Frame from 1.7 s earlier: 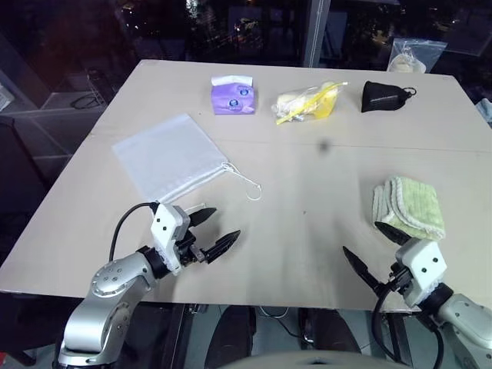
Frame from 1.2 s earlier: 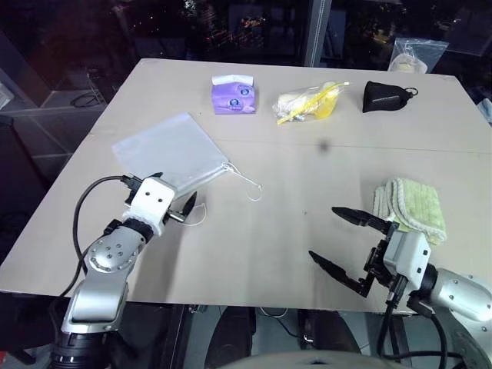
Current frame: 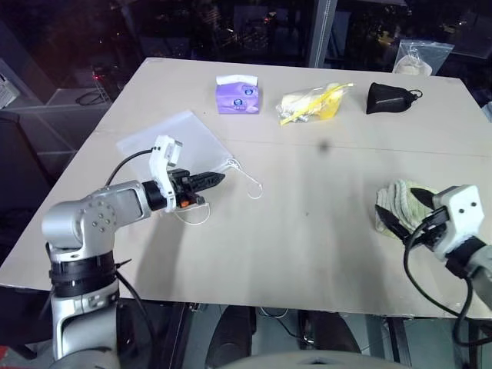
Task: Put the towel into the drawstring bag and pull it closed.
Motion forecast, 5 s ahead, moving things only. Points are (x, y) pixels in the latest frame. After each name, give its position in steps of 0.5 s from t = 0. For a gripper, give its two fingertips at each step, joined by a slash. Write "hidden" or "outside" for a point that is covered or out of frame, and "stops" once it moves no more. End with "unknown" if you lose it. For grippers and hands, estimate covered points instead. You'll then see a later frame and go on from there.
white translucent drawstring bag: (175, 157) (176, 154) (178, 151) (187, 154) (218, 166) (248, 175) (252, 176) (253, 176) (257, 176) (261, 175) (261, 167)
light green folded towel: (411, 211) (412, 212) (414, 213) (414, 213) (412, 212) (411, 212) (411, 213) (407, 214) (355, 212) (303, 210) (291, 200)
left gripper: (222, 174)/(225, 176) (207, 166)/(215, 174) (193, 159)/(204, 172) (201, 161)/(204, 165) (235, 168)/(238, 170) (273, 174)/(276, 176) (276, 177)/(278, 179) (277, 180)/(280, 181) (280, 184)/(282, 186) (282, 188)/(285, 191) (284, 190)/(286, 192)
right gripper: (375, 204)/(410, 188) (350, 217)/(380, 192) (325, 229)/(351, 195) (329, 224)/(357, 193) (371, 213)/(393, 199) (405, 210)/(412, 210) (407, 208)/(412, 208) (401, 209)/(406, 209) (351, 210)/(355, 208) (301, 210)/(305, 208) (289, 205)/(292, 201)

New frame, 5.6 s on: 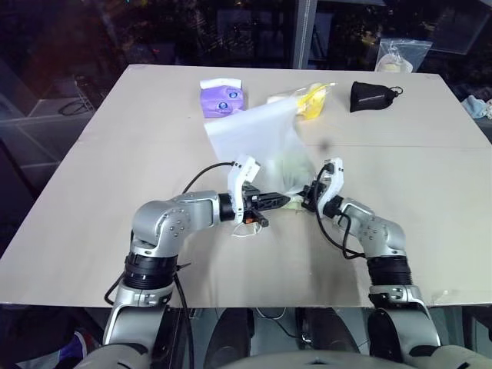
white translucent drawstring bag: (262, 149) (264, 158) (263, 161) (261, 159) (255, 153) (245, 140) (234, 138) (225, 142) (224, 140) (253, 138) (280, 140)
light green folded towel: (290, 178) (293, 196) (289, 193) (286, 189) (280, 181) (271, 164) (261, 158) (250, 159) (245, 158) (264, 164) (281, 168)
left gripper: (288, 197)/(291, 199) (283, 183)/(286, 185) (282, 181)/(284, 183) (281, 181)/(284, 183) (280, 183)/(283, 185) (279, 188)/(282, 191) (275, 189)/(278, 191) (258, 176)/(260, 178) (249, 165)/(252, 167) (259, 158)/(262, 161) (235, 172)/(245, 185)
right gripper: (287, 188)/(290, 184) (287, 195)/(290, 192) (276, 192)/(279, 189) (280, 195)/(283, 192) (283, 191)/(286, 188) (275, 179)/(278, 176) (265, 177)/(269, 173) (280, 177)/(295, 167) (278, 158)/(287, 151) (317, 167)/(321, 164) (330, 174)/(333, 171)

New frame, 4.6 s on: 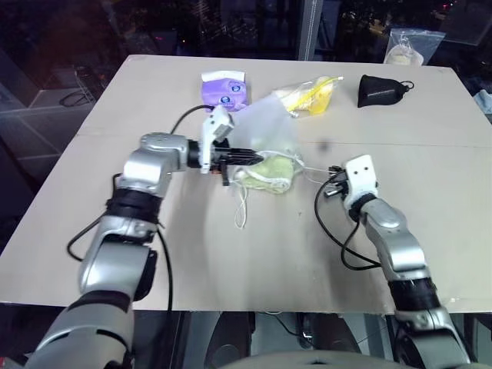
white translucent drawstring bag: (261, 138) (284, 141) (285, 141) (289, 140) (273, 129) (271, 154) (285, 120) (289, 137) (298, 109) (309, 115) (298, 148)
light green folded towel: (268, 165) (284, 168) (284, 168) (286, 155) (282, 89) (280, 139) (289, 106) (292, 133) (304, 97) (309, 128) (297, 154)
left gripper: (261, 157)/(264, 159) (228, 176)/(241, 191) (247, 185)/(251, 189) (232, 152)/(234, 155) (201, 57)/(204, 60) (204, 84)/(207, 87) (185, 65)/(189, 68) (203, 71)/(206, 74) (188, 15)/(192, 18) (229, 106)/(232, 109) (210, 53)/(214, 56)
right gripper: (328, 171)/(331, 168) (331, 175)/(334, 172) (331, 176)/(334, 173) (355, 137)/(359, 134) (396, 70)/(400, 66) (397, 101)/(401, 97) (458, 78)/(462, 75) (424, 73)/(428, 69) outside (401, 125)/(405, 122) (470, 89)/(474, 86)

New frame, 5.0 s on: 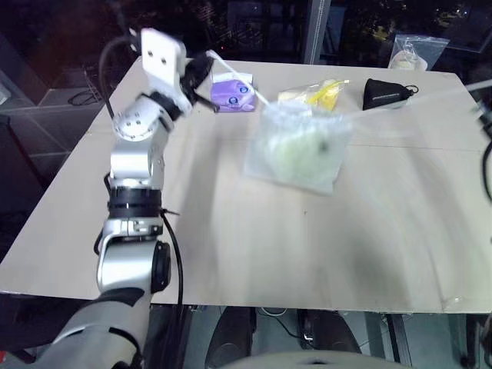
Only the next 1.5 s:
white translucent drawstring bag: (298, 148) (325, 139) (338, 152) (323, 206)
light green folded towel: (297, 154) (325, 144) (339, 154) (323, 208)
left gripper: (210, 53)/(214, 56) (191, 67)/(195, 70) (201, 115)/(206, 121) (248, 174)/(259, 190)
right gripper: (470, 89)/(474, 86) outside outside (357, 218)/(378, 199)

